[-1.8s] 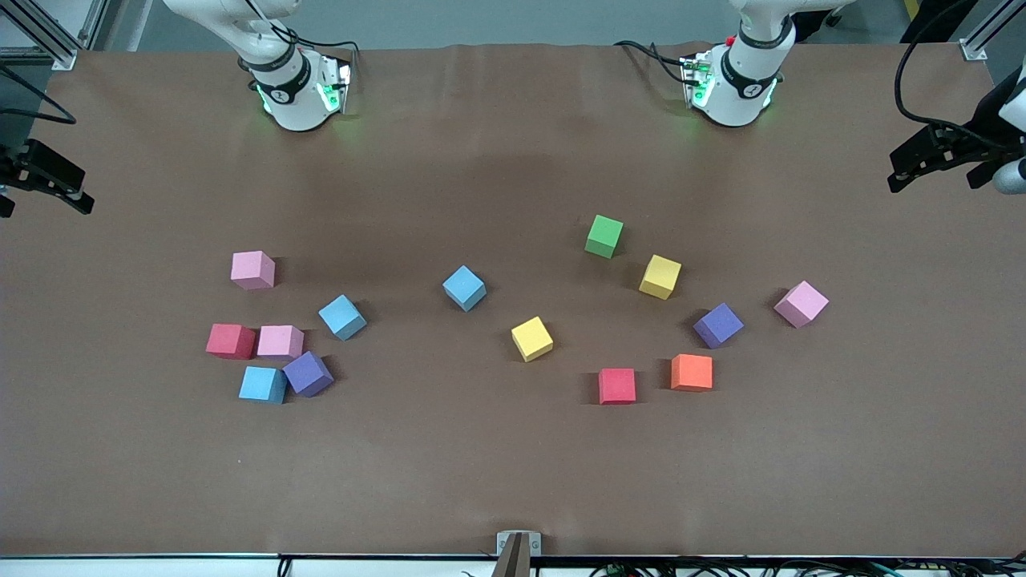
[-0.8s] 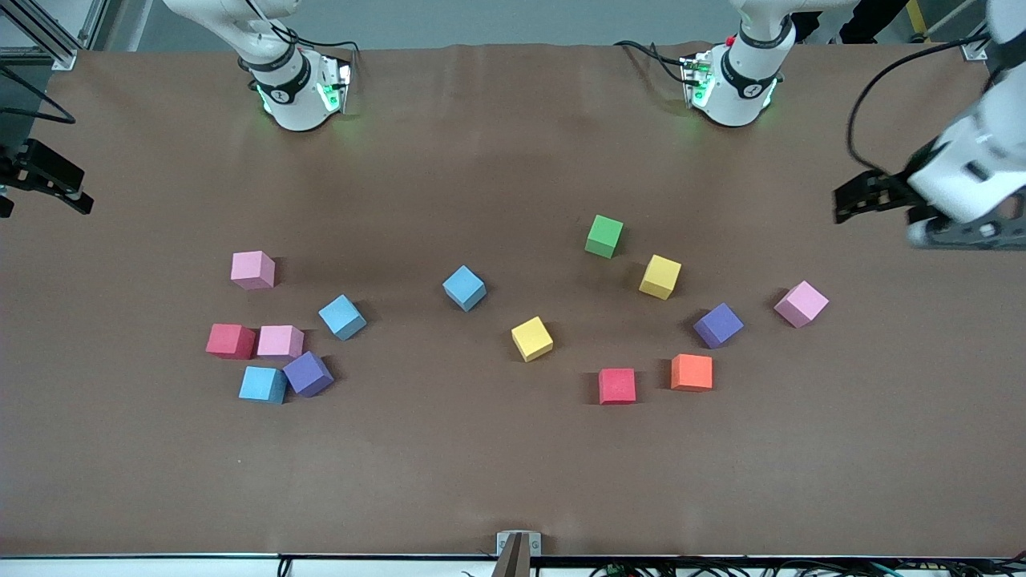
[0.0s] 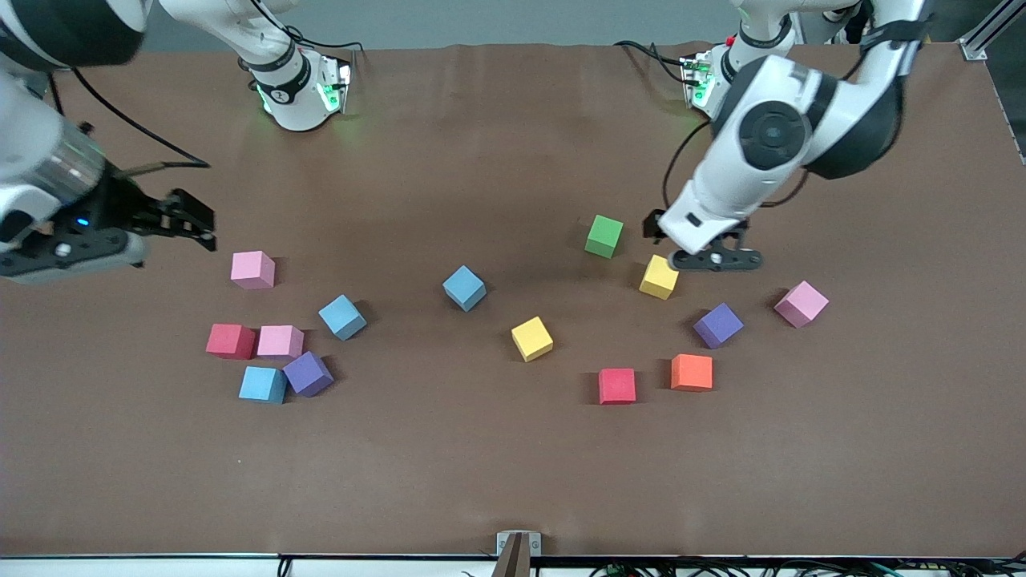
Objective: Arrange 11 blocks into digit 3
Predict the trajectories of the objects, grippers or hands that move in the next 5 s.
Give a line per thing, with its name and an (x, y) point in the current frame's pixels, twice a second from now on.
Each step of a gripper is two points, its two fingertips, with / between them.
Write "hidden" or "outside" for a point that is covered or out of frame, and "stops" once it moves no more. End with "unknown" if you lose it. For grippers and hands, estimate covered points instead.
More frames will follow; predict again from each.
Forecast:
green block: (604, 236) (604, 236) (604, 236) (604, 236) (604, 238) (594, 249) (550, 228) (532, 211) (518, 198) stops
light blue block: (341, 317) (341, 317) (341, 317) (341, 317) (341, 317) (341, 317) (341, 317) (352, 315) (369, 307) (401, 261) (424, 234)
robot's left gripper: (654, 240)/(705, 239) (608, 227)/(650, 210) (591, 238)/(614, 205) (596, 248)/(611, 212) (600, 256)/(612, 221) (592, 261)/(603, 241) (536, 235)/(557, 223) (507, 200)/(531, 197) stops
robot's right gripper: (149, 262)/(216, 246) (279, 281)/(331, 260) (309, 303)/(351, 277) (315, 311)/(353, 284) (316, 323)/(351, 296) (320, 323)/(354, 296) (323, 325)/(354, 300) (329, 324)/(350, 306) (352, 313)/(369, 291) (393, 265)/(402, 242) (416, 240)/(421, 217)

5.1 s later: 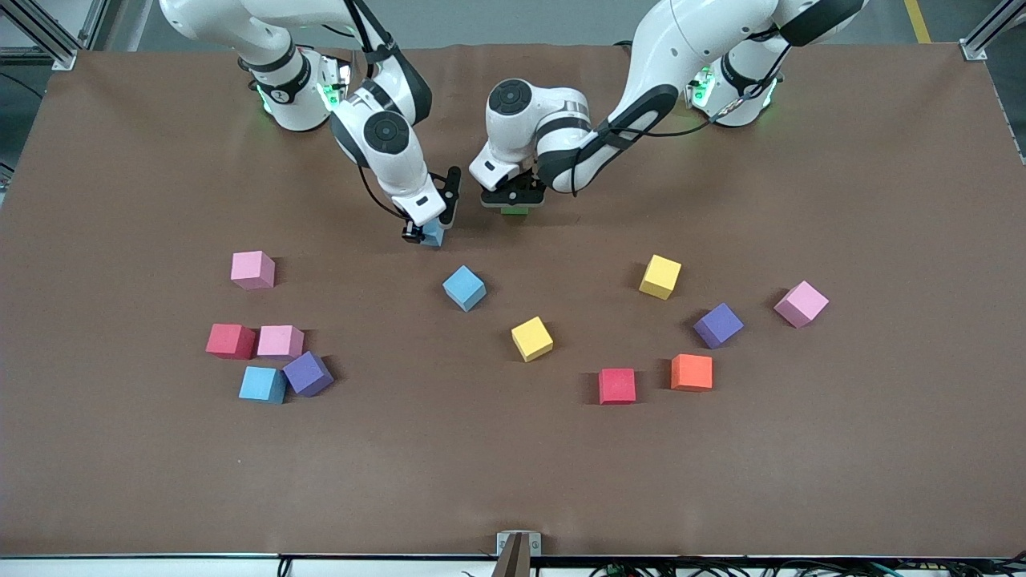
light blue block: (428, 229) (430, 229) (430, 229) (426, 230) (441, 214) (464, 194) (480, 194) stops
robot's left gripper: (502, 200)/(526, 200) (502, 200)/(527, 200) (492, 204)/(530, 204) (496, 214)/(536, 212) (531, 241)/(575, 230) (593, 285)/(637, 269) (639, 311)/(680, 291) (656, 323)/(688, 295) (678, 316)/(699, 279) (676, 303)/(689, 264) (668, 290)/(680, 252)
robot's right gripper: (419, 238)/(424, 215) (423, 238)/(428, 215) (423, 238)/(427, 216) (416, 239)/(421, 216) (430, 226)/(433, 204) (459, 202)/(461, 180) (473, 203)/(475, 182) (480, 204)/(482, 183) (481, 204)/(483, 183) (481, 205)/(483, 183) (484, 209)/(487, 176)

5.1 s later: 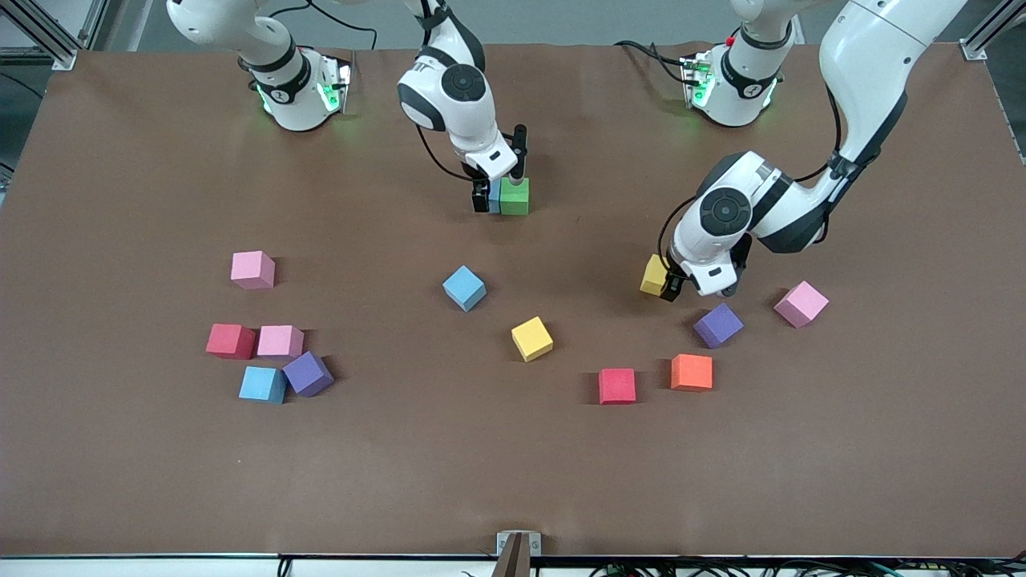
yellow block: (661, 277) (660, 274) (634, 265) (584, 221) (560, 195) (551, 194) (547, 196) stops
robot's left gripper: (667, 290)/(679, 252) (663, 286)/(672, 261) (639, 276)/(643, 253) (588, 230)/(589, 206) (563, 203)/(564, 180) (556, 202)/(557, 179) (552, 207)/(553, 184) (548, 206)/(549, 184) stops
robot's right gripper: (485, 209)/(488, 175) (475, 203)/(480, 167) (446, 237)/(462, 196) (454, 275)/(473, 237) (462, 284)/(483, 248) (459, 293)/(481, 259) (453, 302)/(477, 269) (451, 307)/(475, 275) (447, 313)/(472, 280) (444, 319)/(469, 287) (444, 316)/(466, 292)

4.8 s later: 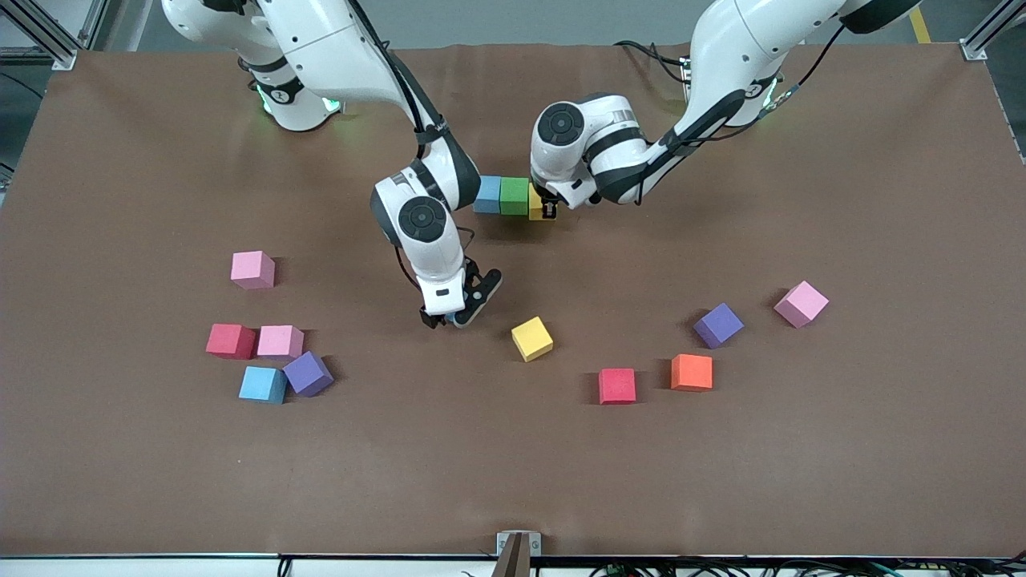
light blue block: (454, 301) (459, 297) (466, 288) (474, 261) (479, 237) (482, 226) stops
robot's left gripper: (547, 211)/(548, 189) (545, 213)/(546, 189) (545, 219)/(546, 183) (547, 220)/(548, 183) (546, 216)/(548, 177) (570, 242)/(568, 199) (641, 312)/(640, 264) (651, 333)/(665, 288) (584, 361)/(610, 324) (538, 357)/(571, 328) (522, 352)/(557, 328)
robot's right gripper: (443, 321)/(468, 290) (447, 309)/(464, 291) (450, 296)/(472, 283) (465, 273)/(488, 265) (465, 247)/(488, 244) (471, 233)/(494, 230) (473, 230)/(496, 227) (474, 227)/(497, 224) (474, 224)/(497, 222) (467, 224)/(503, 221) (450, 241)/(491, 239)

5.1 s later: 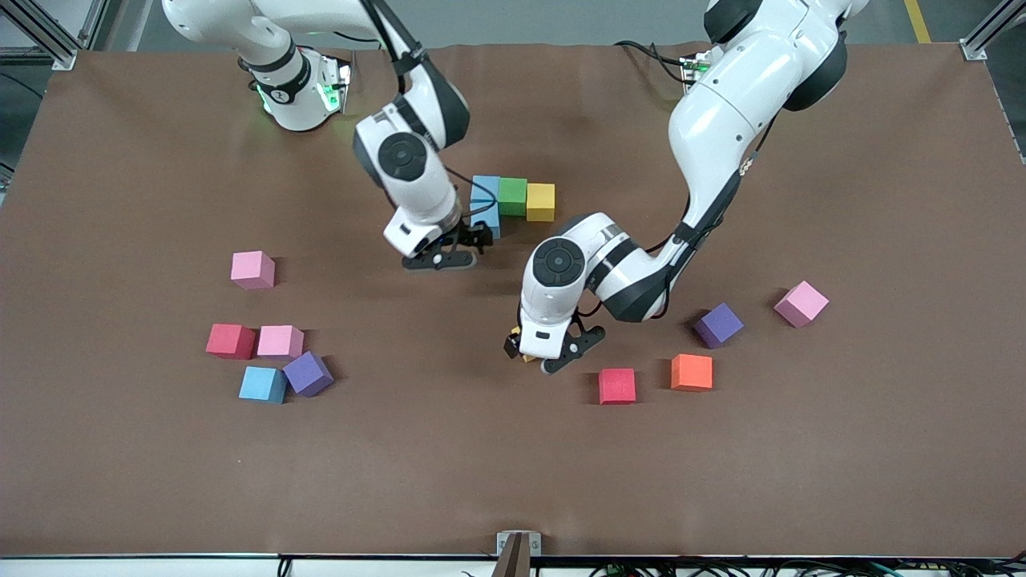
yellow block: (532, 338) (533, 338) (541, 339) (574, 344) (605, 346) (621, 345) (652, 353) (709, 362) (728, 357) (736, 345) (743, 337)
purple block: (308, 375) (308, 375) (308, 375) (308, 375) (308, 375) (310, 376) (355, 364) (426, 330) (466, 299) (478, 272) (481, 259)
robot's left gripper: (521, 352)/(556, 328) (521, 350)/(554, 328) (532, 352)/(553, 337) (569, 366)/(590, 348) (594, 349)/(617, 328) (616, 355)/(640, 334) (640, 364)/(662, 341) (704, 378)/(727, 358) (720, 366)/(747, 349) (716, 357)/(743, 341) (745, 344)/(773, 326)
robot's right gripper: (439, 252)/(481, 249) (366, 310)/(409, 294) (315, 365)/(355, 340) (284, 386)/(324, 359) (281, 385)/(319, 360) (292, 386)/(326, 364) (337, 373)/(361, 359) (414, 328)/(439, 322) (459, 293)/(483, 289) (464, 272)/(488, 269) (471, 263)/(495, 260)

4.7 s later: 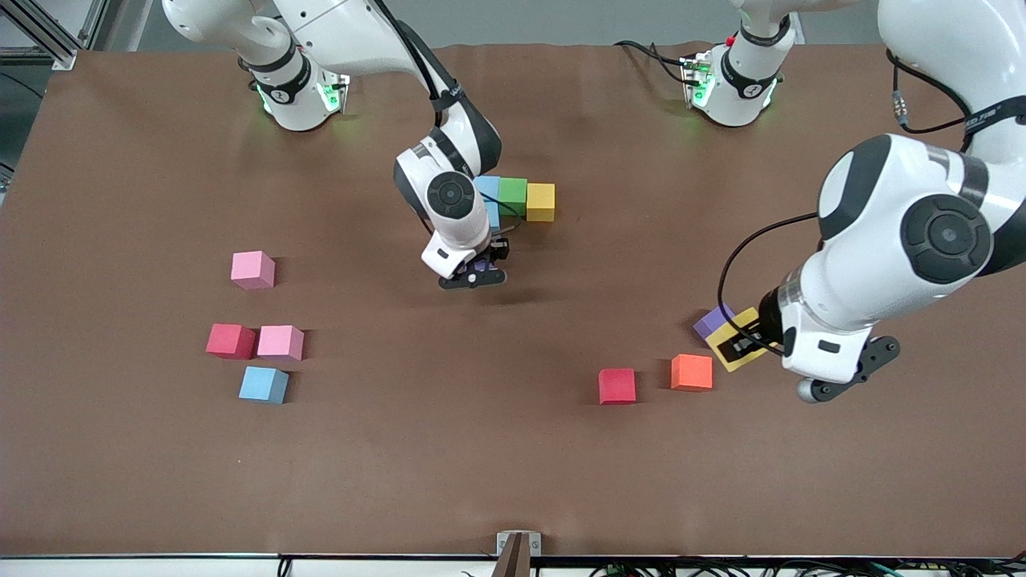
yellow block: (739, 340) (745, 335) (750, 330) (750, 330) (750, 330) (747, 329) (742, 327) (738, 326) (711, 318) (679, 309) (653, 301)
robot's left gripper: (728, 351)/(755, 334) (742, 343)/(769, 325) (739, 342)/(766, 324) (739, 342)/(767, 324) (739, 341)/(767, 324) (733, 339)/(761, 323) (731, 338)/(759, 322) (724, 336)/(754, 321) (707, 331)/(737, 319) (669, 314)/(698, 302) (644, 307)/(668, 290)
robot's right gripper: (467, 264)/(491, 261) (472, 263)/(496, 260) (478, 254)/(502, 251) (478, 254)/(502, 251) (475, 255)/(499, 253) (474, 254)/(497, 252) (472, 252)/(496, 251) (464, 256)/(504, 253) (407, 268)/(454, 269) (294, 317)/(342, 314) (249, 358)/(295, 356)

